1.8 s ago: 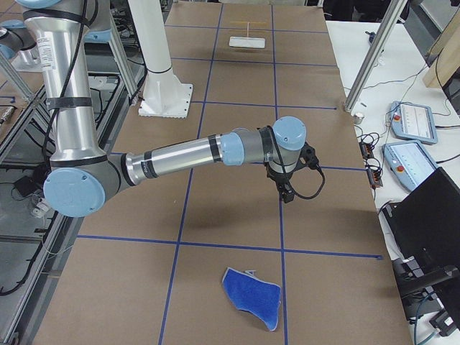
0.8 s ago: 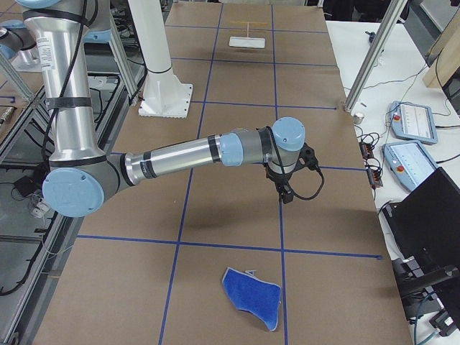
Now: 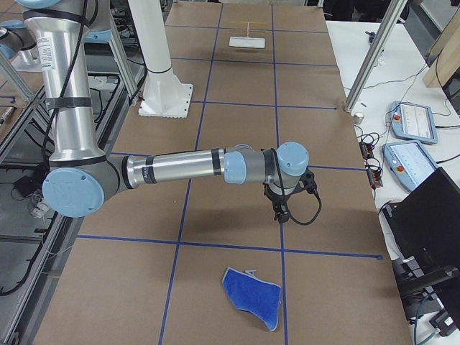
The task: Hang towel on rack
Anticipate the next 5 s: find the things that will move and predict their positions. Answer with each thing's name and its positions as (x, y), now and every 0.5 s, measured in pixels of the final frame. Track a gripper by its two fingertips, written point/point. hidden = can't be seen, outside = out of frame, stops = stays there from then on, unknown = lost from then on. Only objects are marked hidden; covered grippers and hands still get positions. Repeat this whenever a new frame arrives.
blue towel: (254, 296) (254, 296) (254, 296) (254, 296) (254, 296) (254, 296) (254, 297) (272, 294) (288, 269) (295, 209) (293, 158)
robot's left gripper: outside outside outside outside outside outside outside outside outside outside/(268, 1) (272, 6)/(277, 6)
robot's right gripper: (267, 193)/(277, 215) (272, 235)/(282, 259) (269, 261)/(279, 286) (263, 277)/(271, 305) (253, 290)/(258, 319) (252, 297)/(256, 323) (251, 305)/(253, 320) (268, 307)/(268, 308) (298, 270)/(298, 271) (304, 191)/(304, 192) (294, 130)/(294, 131)

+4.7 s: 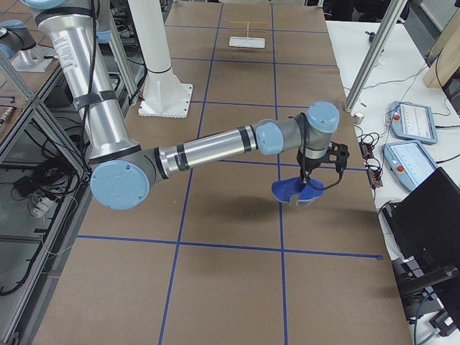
blue towel: (298, 190) (291, 143) (285, 96) (284, 67) (289, 57) (295, 47) (292, 45) (289, 44) (286, 45) (282, 48) (279, 51)
robot's left gripper: (268, 1)/(271, 2) (274, 8)/(280, 8) (276, 16)/(285, 16) (272, 29)/(286, 27) (267, 41)/(283, 36) (269, 43)/(287, 37) (270, 43)/(288, 37) (272, 43)/(289, 37) (273, 44)/(289, 38) (280, 43)/(283, 41) (282, 41)/(282, 41)
robot's right gripper: (301, 171)/(301, 171) (292, 115)/(292, 116) (284, 76)/(284, 76) (287, 52)/(287, 52) (297, 41)/(297, 41) (299, 35)/(299, 35) (296, 34)/(296, 34) (293, 31)/(292, 31) (291, 28)/(290, 29) (284, 35)/(284, 35) (283, 38)/(282, 38)

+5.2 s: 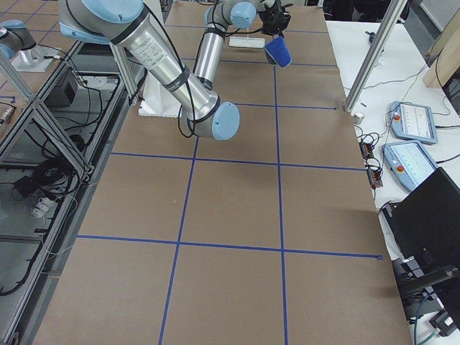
blue towel: (277, 52) (275, 53) (270, 50) (258, 39) hidden hidden (247, 21) (248, 25) stops
robot's left gripper: (282, 41)/(282, 41) (281, 37)/(281, 37) (275, 29)/(276, 29) (265, 19)/(265, 18) (261, 13)/(261, 13) (254, 10)/(254, 10) (253, 11)/(253, 11) (252, 11)/(252, 11) (252, 12)/(253, 12) (252, 6)/(253, 7) (259, 1)/(259, 5)
robot's right gripper: (283, 38)/(282, 38) (288, 35)/(278, 41) (295, 35)/(277, 47) (294, 50)/(277, 63) (294, 54)/(277, 67) (295, 62)/(278, 76) (296, 70)/(280, 84) (297, 78)/(282, 92) (296, 85)/(282, 99) (293, 94)/(280, 109) (282, 123)/(276, 139)

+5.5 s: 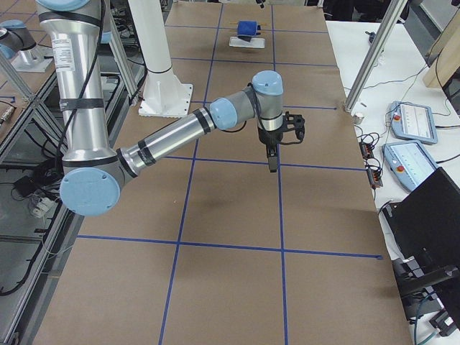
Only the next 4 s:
robot's left gripper: (265, 3)/(263, 8) outside/(265, 4) outside outside stops
robot's right gripper: (270, 156)/(273, 175) (253, 183)/(260, 204) (249, 188)/(257, 211) (248, 189)/(255, 211) (247, 189)/(254, 212) (251, 189)/(258, 212) (257, 189)/(264, 212) stops

